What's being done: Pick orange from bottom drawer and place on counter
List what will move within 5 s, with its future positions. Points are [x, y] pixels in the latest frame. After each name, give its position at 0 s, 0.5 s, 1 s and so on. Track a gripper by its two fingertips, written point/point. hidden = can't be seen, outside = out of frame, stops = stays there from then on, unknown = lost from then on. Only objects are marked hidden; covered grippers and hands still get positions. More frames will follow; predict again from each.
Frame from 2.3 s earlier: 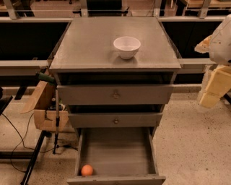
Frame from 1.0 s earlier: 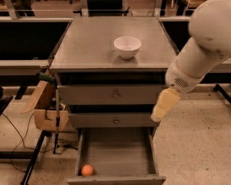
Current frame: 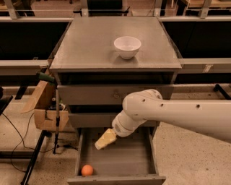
robot gripper with yellow fingers: [97, 147]/[122, 130] [97, 145]/[122, 129] [94, 146]/[118, 132] [93, 152]/[116, 141] [94, 156]/[116, 147] [93, 159]/[115, 151] [90, 163]/[110, 155] [85, 165]/[103, 159] [83, 166]/[101, 161] [82, 168]/[99, 163] [80, 171]/[97, 165]

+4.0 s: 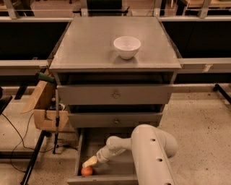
orange: [87, 171] [87, 171] [87, 171] [87, 171] [86, 171] [86, 171] [90, 168] [96, 163] [101, 155] [106, 147] [112, 134]
robot gripper with yellow fingers: [83, 166]/[101, 161] [82, 168]/[99, 163] [80, 171]/[97, 165] [79, 172]/[95, 168] [80, 173]/[90, 170] [80, 173]/[89, 170] [84, 170]/[93, 167] [90, 164]/[100, 161] [95, 156]/[106, 153] [99, 149]/[110, 145] [104, 136]/[117, 132]

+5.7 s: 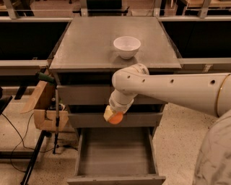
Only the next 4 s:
orange: [115, 117] [118, 114] [128, 100] [141, 81] [152, 64] [162, 47] [164, 46] [163, 50] [165, 52]
robot gripper with yellow fingers: [106, 119]/[122, 113] [109, 117]/[124, 110] [118, 104]/[137, 95] [130, 85]/[152, 76] [140, 68]/[163, 60] [150, 51]/[173, 43] [153, 49]/[175, 43] [150, 52]/[177, 48] [144, 52]/[187, 48]

